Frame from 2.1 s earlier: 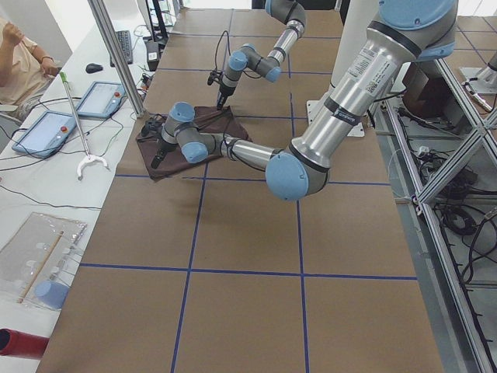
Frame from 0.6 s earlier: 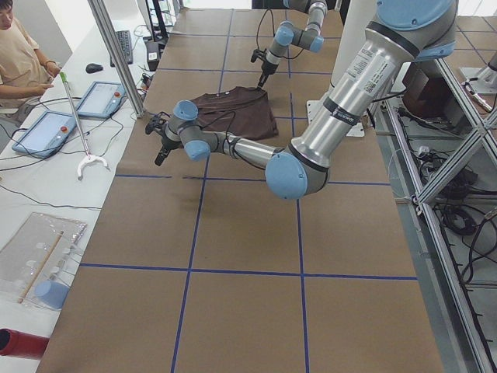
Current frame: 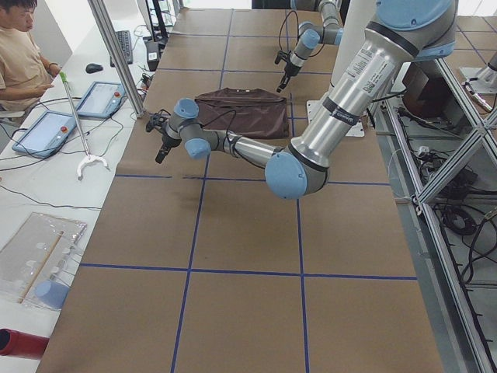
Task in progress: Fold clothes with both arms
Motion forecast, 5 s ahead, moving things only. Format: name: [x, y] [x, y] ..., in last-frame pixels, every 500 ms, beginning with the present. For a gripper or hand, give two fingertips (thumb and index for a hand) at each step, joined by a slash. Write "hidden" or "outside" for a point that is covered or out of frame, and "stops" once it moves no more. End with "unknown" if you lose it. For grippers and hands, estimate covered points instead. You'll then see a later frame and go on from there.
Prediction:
green-handled reacher tool: [80, 128] [80, 128] [81, 128] [82, 126] [85, 124] [91, 123] [97, 121] [102, 120] stops
hand on the left: [48, 84]/[54, 85] [48, 84]/[53, 85] [51, 83]/[56, 85] [61, 79]/[67, 82] [71, 76]/[76, 79] [73, 71]/[79, 74] [75, 66]/[81, 68] [82, 64]/[87, 64] [92, 67]/[99, 64] stops
hand on the right: [59, 70]/[61, 75] [59, 70]/[61, 75] [59, 67]/[61, 72] [59, 59]/[62, 64] [60, 52]/[63, 58] [61, 56]/[62, 62] [62, 61]/[61, 66] [61, 65]/[58, 70] [57, 67]/[53, 73] stops
robot's right gripper: [277, 91]/[278, 90] [282, 96]/[281, 89] [287, 100]/[284, 91] [284, 97]/[284, 97] [284, 97]/[284, 97] [283, 93]/[283, 93] [289, 93]/[289, 93] [287, 93]/[287, 88] [269, 95]/[268, 85] [268, 98]/[267, 91] [272, 98]/[272, 97]

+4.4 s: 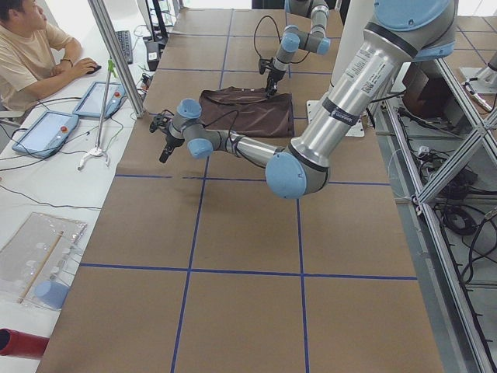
robot's left gripper: [163, 161]/[172, 147] [163, 162]/[172, 148] [163, 161]/[172, 147] [164, 161]/[173, 147] [165, 159]/[174, 145] [198, 142]/[203, 125] [253, 132]/[250, 120] [277, 132]/[274, 123] [283, 135]/[280, 125] [287, 135]/[283, 126] [289, 134]/[286, 125]
robot's right gripper: [267, 98]/[266, 90] [272, 98]/[271, 97] [270, 96]/[270, 96] [272, 90]/[272, 90] [273, 92]/[273, 87] [270, 84]/[269, 77] [267, 79]/[268, 74] stops

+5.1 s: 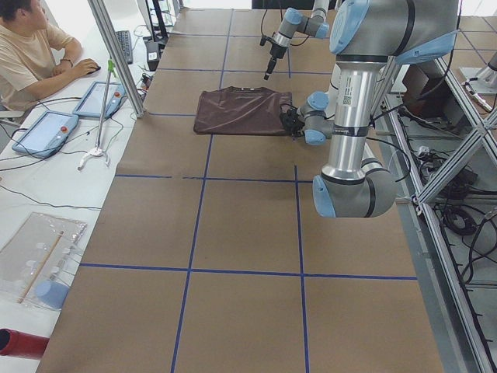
robot's left gripper: [290, 134]/[286, 125] [289, 132]/[287, 126] [288, 127]/[288, 127] [289, 124]/[288, 124] stops
robot's right gripper: [265, 79]/[267, 74] [265, 79]/[267, 74] [265, 80]/[268, 76] [272, 88]/[277, 84] [278, 94]/[282, 89] [276, 94]/[280, 89] [277, 94]/[281, 89] [278, 95]/[281, 89] [278, 95]/[282, 90] stops

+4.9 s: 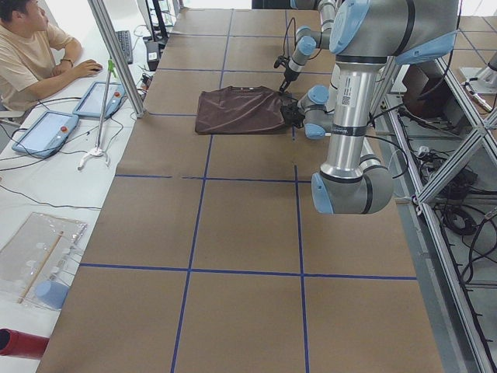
dark brown shirt: [244, 111] [249, 110] [255, 110] [260, 109] [254, 112] [248, 115] [248, 115] [246, 116] [245, 116] stops
robot's left gripper: [289, 122]/[289, 121] [289, 120]/[289, 119] [299, 99]/[299, 99] [294, 90]/[294, 89] [258, 100]/[258, 99] [234, 117]/[234, 116] [228, 128]/[228, 127] [225, 133]/[226, 120] stops
robot's right gripper: [279, 95]/[281, 93] [280, 92]/[280, 92] [283, 76]/[284, 75] [281, 72]/[281, 71] [252, 79]/[253, 79] [236, 88]/[236, 88] [233, 92]/[234, 92] [230, 96]/[234, 90] [243, 110]/[245, 99] [242, 114]/[243, 102] [226, 106]/[228, 93]

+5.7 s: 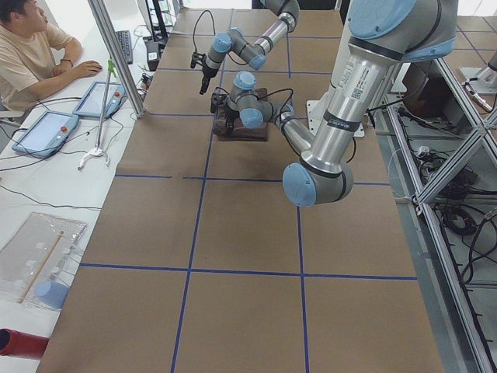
robot's left gripper: [225, 135]/[227, 119] [224, 135]/[225, 121] [221, 143]/[222, 130] [212, 152]/[213, 139] [196, 151]/[200, 138] [200, 138]/[206, 124] [193, 158]/[205, 144] [194, 223]/[211, 205] [226, 268]/[235, 241] [242, 271]/[247, 242] [241, 269]/[246, 240]
robot's right gripper: [201, 93]/[204, 81] [202, 89]/[204, 79] [203, 88]/[205, 78] [203, 88]/[206, 78] [204, 88]/[206, 77] [207, 75]/[209, 65] [222, 34]/[220, 26] [252, 9]/[249, 1] [268, 5]/outside stops

